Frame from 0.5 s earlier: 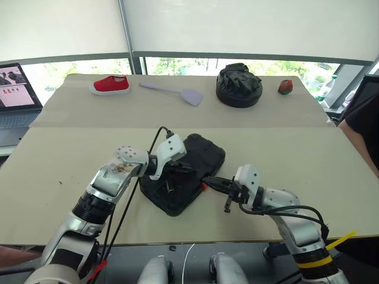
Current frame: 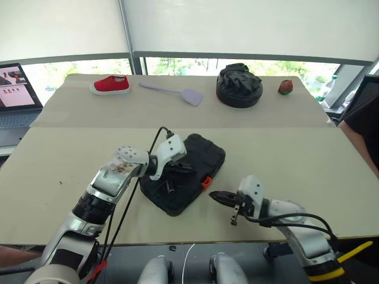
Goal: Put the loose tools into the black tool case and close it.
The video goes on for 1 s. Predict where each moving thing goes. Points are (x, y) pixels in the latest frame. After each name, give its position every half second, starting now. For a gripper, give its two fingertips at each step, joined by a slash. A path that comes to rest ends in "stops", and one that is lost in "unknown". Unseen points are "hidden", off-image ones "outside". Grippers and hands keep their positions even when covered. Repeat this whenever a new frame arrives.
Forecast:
left gripper: (196, 172)/(195, 169) (194, 171)/(193, 169) (187, 173)/(184, 168)
right gripper: (209, 195)/(210, 193) (201, 191)/(202, 189) (216, 189)/(218, 185)

